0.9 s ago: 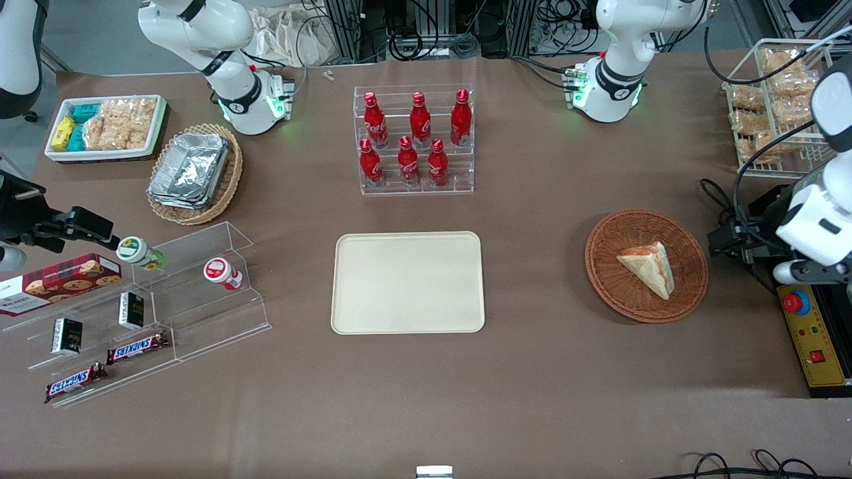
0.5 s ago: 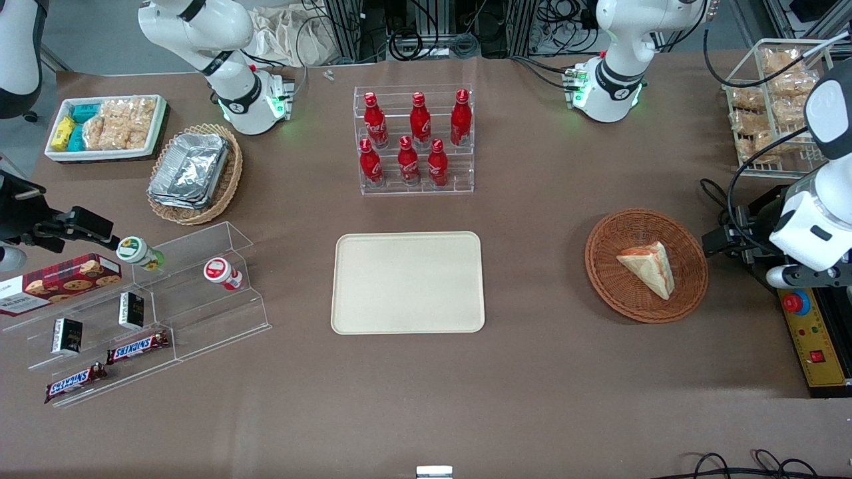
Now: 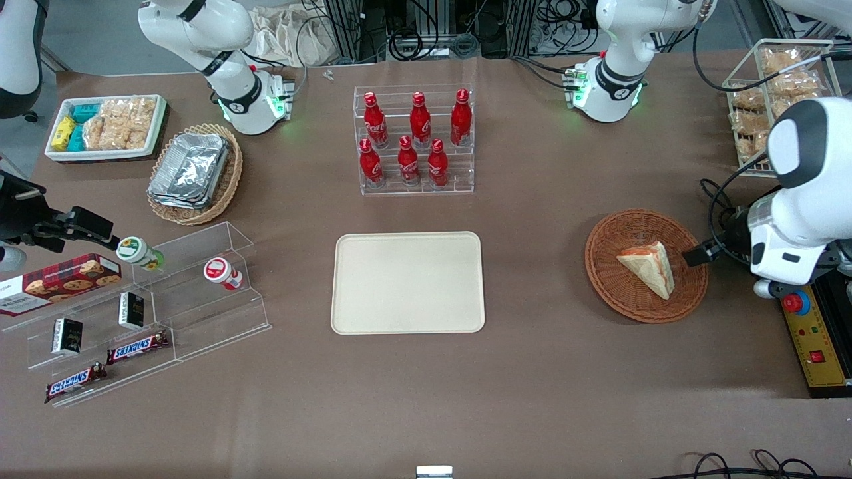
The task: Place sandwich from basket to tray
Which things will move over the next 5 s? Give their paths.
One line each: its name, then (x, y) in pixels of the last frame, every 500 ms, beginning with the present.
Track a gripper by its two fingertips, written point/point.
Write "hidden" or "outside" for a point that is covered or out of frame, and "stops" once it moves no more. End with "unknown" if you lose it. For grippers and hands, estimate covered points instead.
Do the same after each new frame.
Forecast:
triangular sandwich: (648, 269) (648, 269) (648, 269) (648, 269) (651, 272) (649, 279) (603, 269) (540, 265) (481, 273) hidden hidden
gripper: (687, 259)/(724, 238) (657, 272)/(680, 245) (655, 265)/(675, 238) (648, 271)/(668, 245) (650, 275)/(659, 259) (668, 282)/(672, 272) (660, 253)/(667, 247) (537, 261)/(545, 258) (466, 266)/(473, 266) (468, 271)/(475, 271) (455, 285)/(486, 284)

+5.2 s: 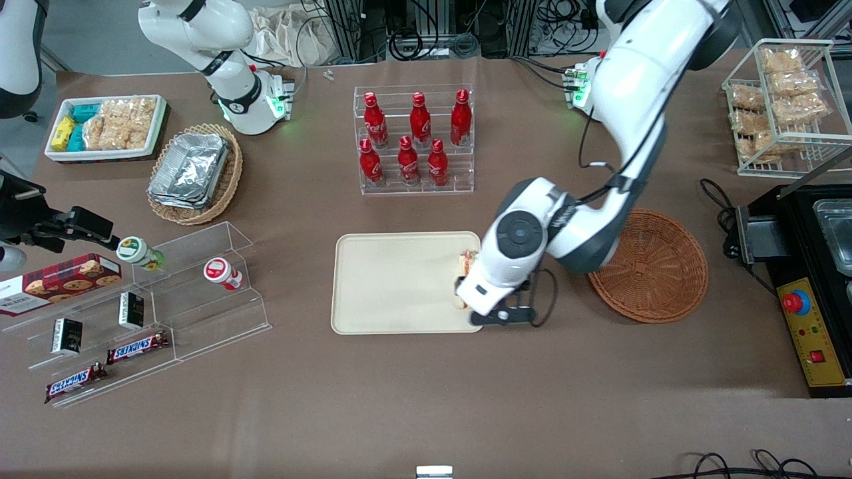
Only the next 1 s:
gripper: (469, 296)/(508, 293) (565, 304)/(610, 290) (641, 307)/(685, 289)

